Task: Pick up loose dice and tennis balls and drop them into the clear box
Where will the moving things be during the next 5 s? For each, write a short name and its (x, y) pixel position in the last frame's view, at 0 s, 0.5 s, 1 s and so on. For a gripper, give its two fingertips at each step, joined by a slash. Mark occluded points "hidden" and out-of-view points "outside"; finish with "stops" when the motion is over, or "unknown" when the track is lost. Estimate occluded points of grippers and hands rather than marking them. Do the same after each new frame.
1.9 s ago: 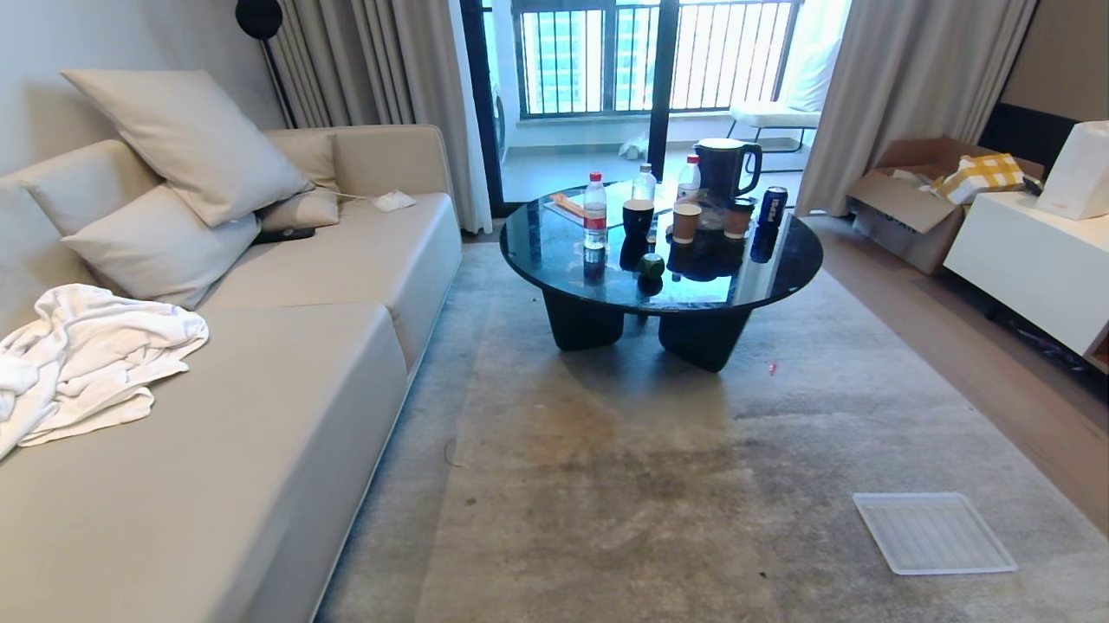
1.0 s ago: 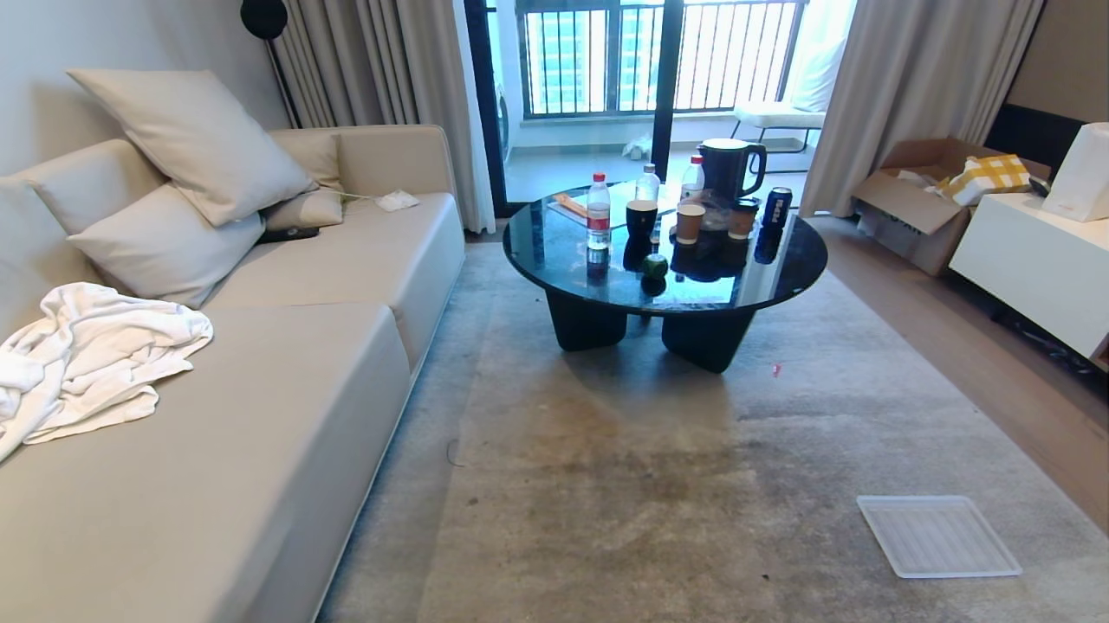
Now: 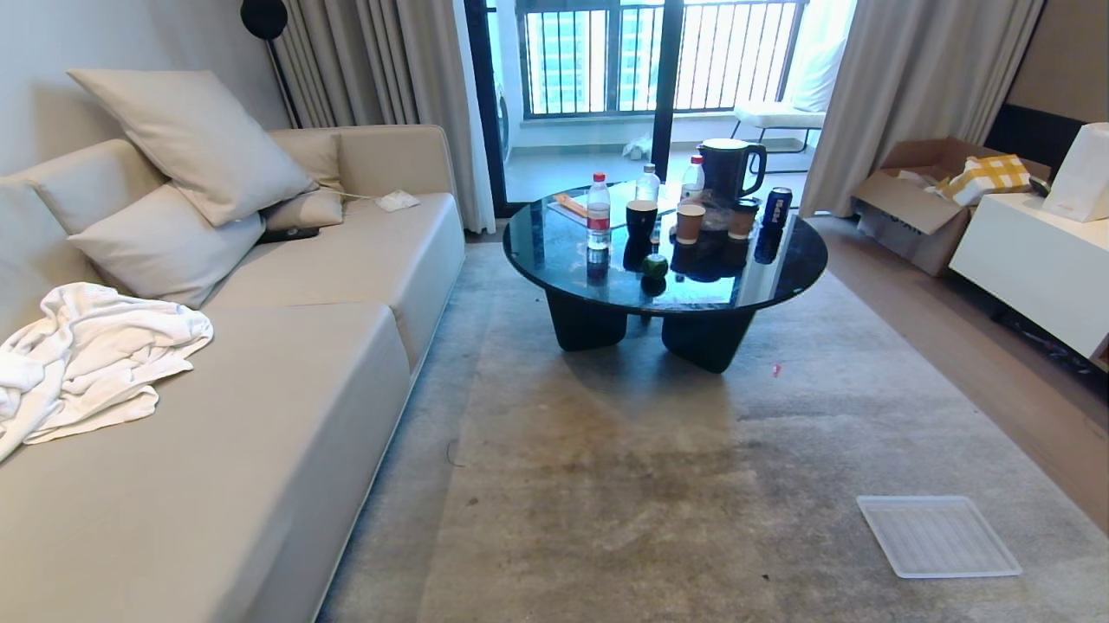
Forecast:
green die: (655, 267) (657, 274) (664, 288) (675, 310) (690, 337) (706, 370) (723, 408) (741, 447) (747, 460) stops

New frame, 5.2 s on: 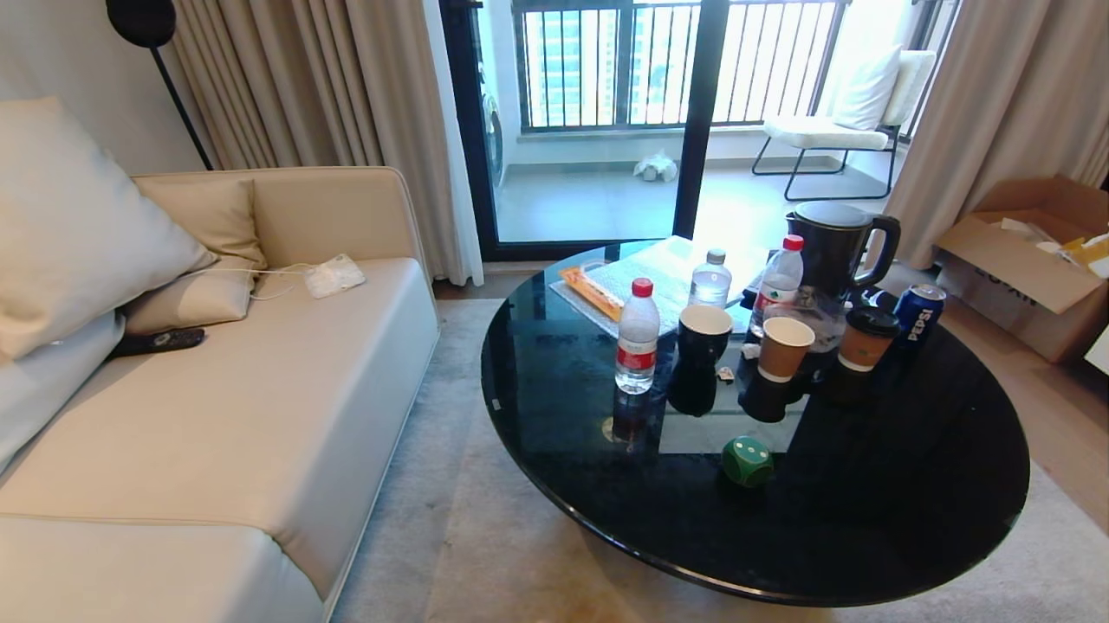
green die: (747, 460) (747, 460) (747, 460) (747, 460) (747, 460) (747, 460) (747, 460) (747, 460) (759, 458) (785, 456) (877, 475)
robot's right gripper: outside (933, 429)/(935, 429) (790, 392)/(796, 393) (760, 419)/(802, 413) (751, 453)/(794, 441) (756, 480)/(797, 459) (742, 475)/(782, 450) (728, 465)/(769, 438) (731, 460)/(763, 439) (761, 467)/(786, 451) (842, 470)/(879, 457)

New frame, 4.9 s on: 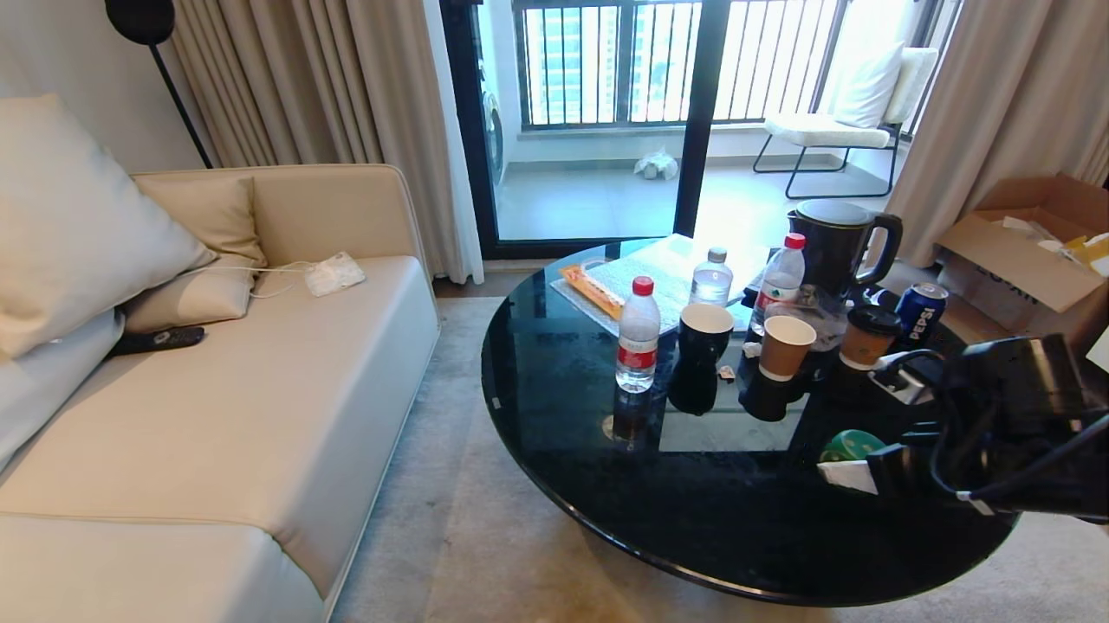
green die: (853, 460) (1038, 569) hidden hidden hidden hidden hidden hidden hidden hidden hidden
robot's right gripper: (826, 467)/(860, 453) (983, 552)/(1035, 541) outside outside stops

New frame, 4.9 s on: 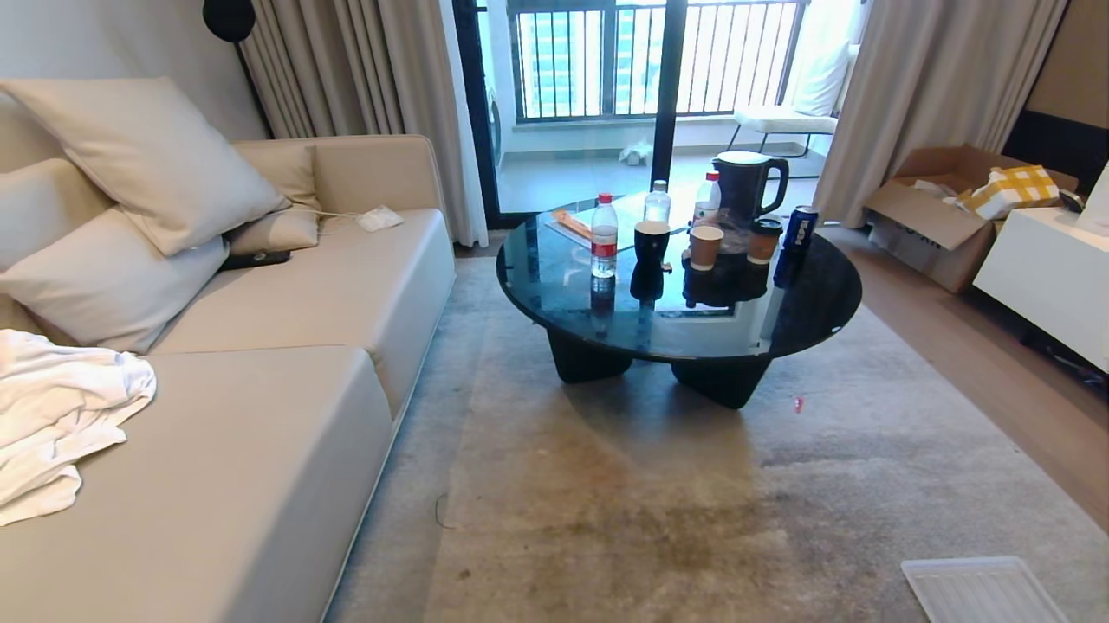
yellow die: hidden hidden hidden hidden hidden hidden (918, 608) (803, 539) (712, 498) stops
tennis ball: hidden hidden hidden hidden hidden hidden (860, 571) (752, 515) (665, 488) stops
tennis ball: hidden hidden hidden hidden hidden hidden (864, 607) (760, 549) (676, 517) stops

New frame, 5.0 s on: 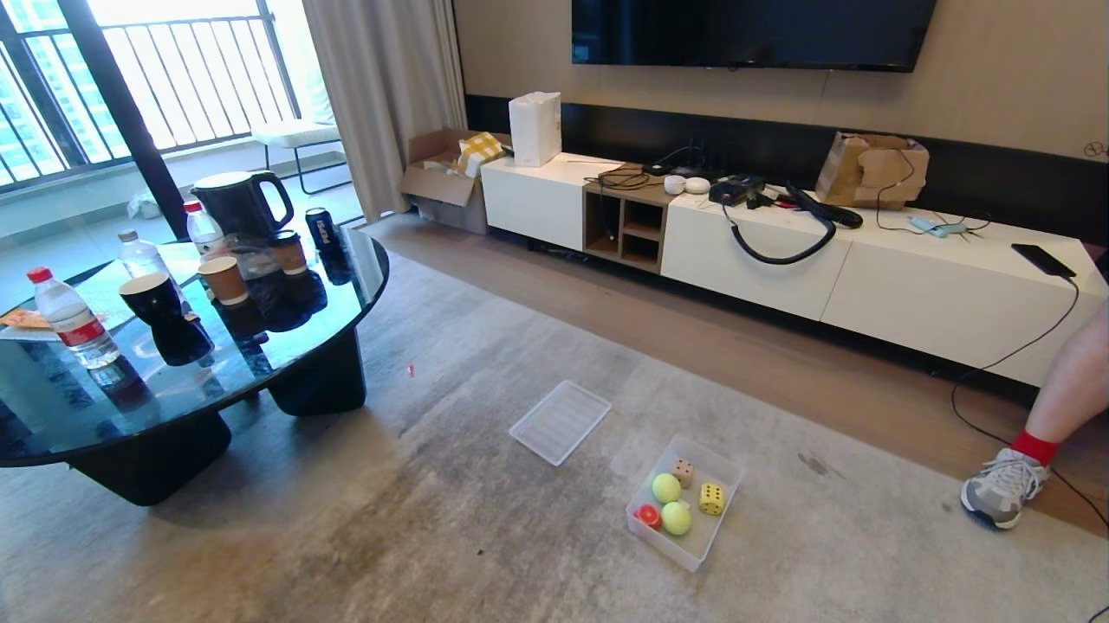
yellow die: (712, 498) (713, 481) (716, 455) (719, 430) (724, 405) (730, 379) (740, 355) (751, 331) (764, 306) (782, 280) (803, 257)
tennis ball: (665, 488) (666, 471) (667, 445) (670, 419) (674, 393) (680, 369) (686, 343) (694, 318) (704, 292) (717, 266) (733, 241)
tennis ball: (676, 517) (676, 501) (678, 476) (680, 450) (684, 426) (688, 403) (694, 380) (703, 358) (712, 336) (725, 313) (739, 293)

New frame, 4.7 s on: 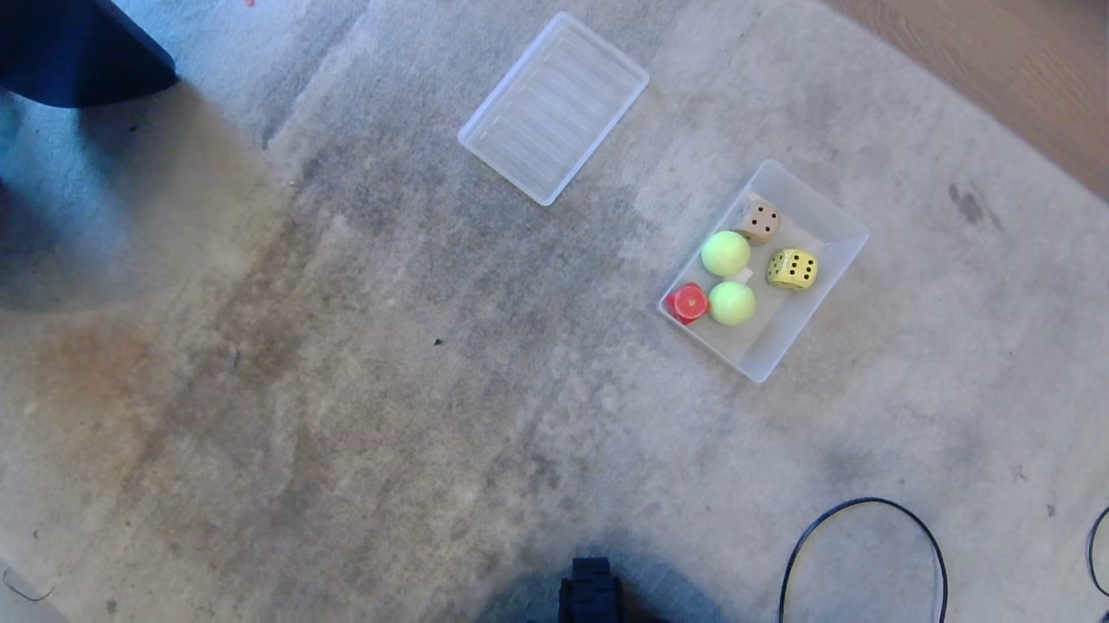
green die: hidden hidden hidden hidden hidden (910, 291) (857, 259) (804, 271) (784, 279) stops
yellow die: (792, 268) (813, 247) (816, 245) (817, 244) (818, 244) (818, 244) (818, 244) (825, 238) stops
tennis ball: (724, 253) (740, 230) (743, 227) (744, 226) (745, 225) (745, 225) (745, 225) (747, 233) (752, 233) stops
tennis ball: (731, 303) (746, 285) (747, 283) (748, 282) (749, 282) (749, 282) (749, 282) (749, 305) (749, 316) stops
robot's right gripper: outside outside outside outside (1106, 506)/outside (911, 315)/(950, 337) (835, 226)/(852, 255) (802, 236)/(828, 274) (863, 284)/(896, 318) (1017, 469)/(1019, 470) outside

